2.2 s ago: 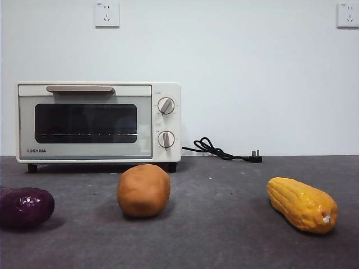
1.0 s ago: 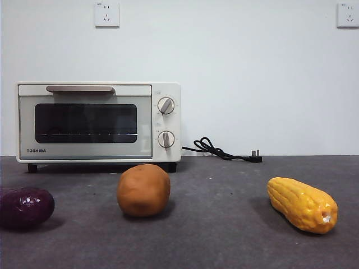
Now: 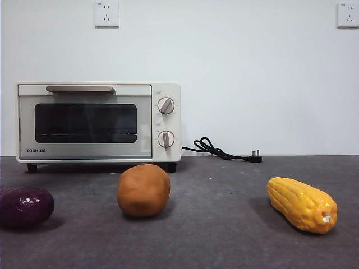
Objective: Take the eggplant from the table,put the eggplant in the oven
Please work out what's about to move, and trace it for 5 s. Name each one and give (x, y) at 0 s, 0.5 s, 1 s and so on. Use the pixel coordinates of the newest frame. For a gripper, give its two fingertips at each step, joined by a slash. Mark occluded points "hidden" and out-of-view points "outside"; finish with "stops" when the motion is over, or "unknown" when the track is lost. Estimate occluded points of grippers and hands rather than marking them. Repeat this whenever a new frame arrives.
oven door with glass window: (85, 122) (85, 122) (85, 122) (85, 122) (85, 122) (85, 122) (84, 122) (82, 122) (77, 128) (74, 140) (71, 157)
left gripper: outside (55, 11)/(57, 8) (56, 33)/(58, 30) (59, 61)/(61, 59) (62, 67)/(63, 64) (65, 80)/(67, 78) (66, 86)/(67, 84) (71, 91)/(73, 89) (78, 109)/(81, 106) (73, 123)/(76, 120) (69, 124)/(72, 122)

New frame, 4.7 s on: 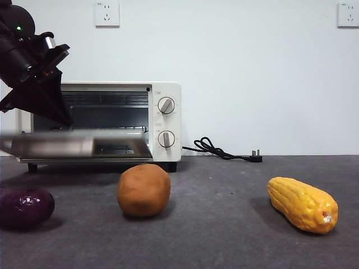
purple eggplant: (25, 208) (25, 208) (25, 208) (25, 208) (25, 208) (25, 208) (25, 208) (23, 205) (8, 141) (56, 98) (84, 105)
oven door with glass window: (73, 145) (70, 165) stops
left gripper: (70, 126)/(72, 123) (69, 123)/(72, 120) (58, 55)/(61, 53) outside outside outside outside outside outside outside outside
right gripper: outside outside outside outside (4, 24)/(90, 89) (0, 136)/(67, 157) (0, 200)/(65, 197) (11, 219)/(46, 205) (3, 138)/(20, 147) (49, 94)/(69, 107) (73, 101)/(93, 115)

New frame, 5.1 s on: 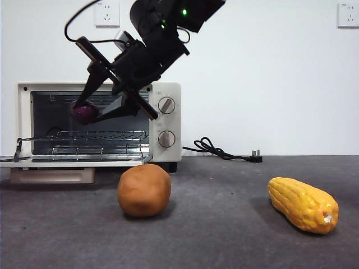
purple eggplant: (85, 112) (114, 116) (125, 115) (122, 128) stops
right gripper: (73, 108)/(91, 122) (101, 113)/(115, 125) (111, 110)/(126, 124) (108, 110)/(130, 131) (106, 85)/(131, 106) (106, 45)/(135, 65) (140, 0)/(167, 2) outside outside outside outside

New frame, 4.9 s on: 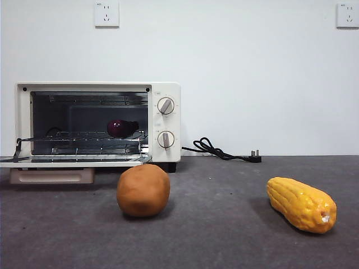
purple eggplant: (122, 128) (122, 128) (123, 128) (124, 125) (124, 122) (125, 120) (126, 120) (127, 123) stops
oven door with glass window: (70, 165) (70, 165) (70, 162) (73, 150) (76, 133) (78, 126) (81, 122) (84, 122) stops
left gripper: outside outside outside outside (7, 120)/(9, 118) (22, 113)/(23, 111) (34, 110)/(36, 107) (33, 107)/(34, 104) (31, 88)/(33, 85) (31, 73)/(33, 71) outside

